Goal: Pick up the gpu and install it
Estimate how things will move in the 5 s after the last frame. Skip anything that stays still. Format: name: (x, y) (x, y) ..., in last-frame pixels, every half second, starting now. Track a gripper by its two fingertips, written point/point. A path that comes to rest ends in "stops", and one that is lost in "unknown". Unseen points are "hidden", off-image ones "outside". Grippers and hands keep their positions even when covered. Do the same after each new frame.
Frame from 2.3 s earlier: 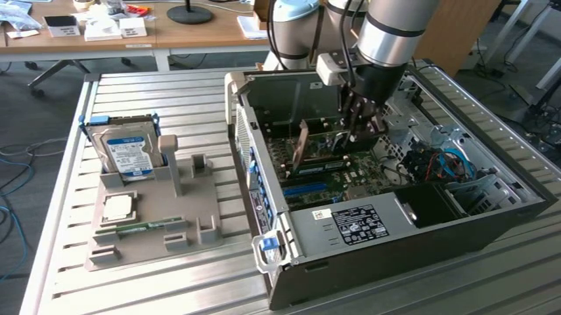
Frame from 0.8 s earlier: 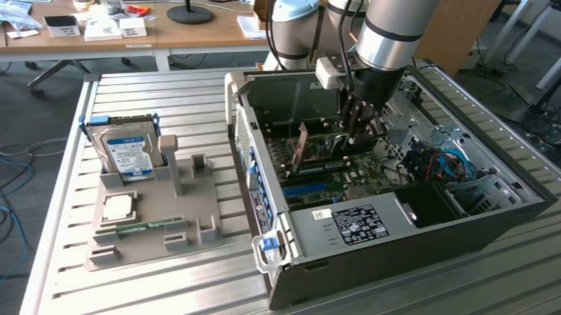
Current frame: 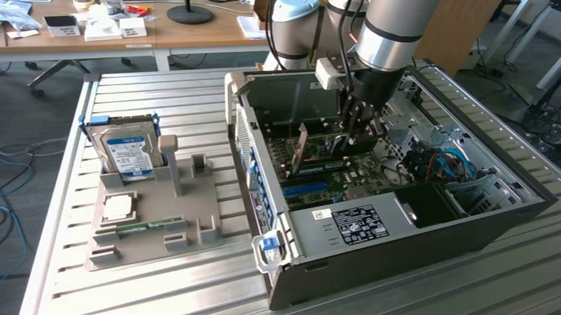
graphics card: (337, 147) (336, 149) (335, 151) (335, 153) (332, 156) (330, 159) (327, 162) stops
gripper: (344, 142)/(348, 149) (344, 144)/(347, 151) (344, 147)/(348, 154) (344, 150)/(348, 156) (342, 151)/(346, 158) (340, 153)/(343, 160) (338, 156)/(341, 163) (337, 157)/(340, 164) stops

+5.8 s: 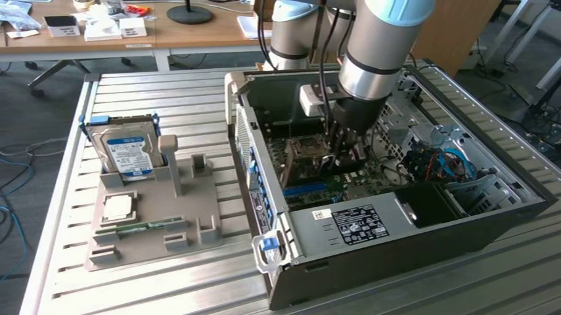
graphics card: (323, 166) (322, 167) (321, 168) (320, 168) (318, 169) (317, 169) (315, 170) stops
gripper: (332, 162)/(336, 169) (332, 163)/(335, 171) (330, 164)/(333, 172) (328, 165)/(331, 173) (327, 166)/(330, 173) (325, 167)/(328, 174) (323, 168)/(326, 175) (322, 169)/(325, 176) stops

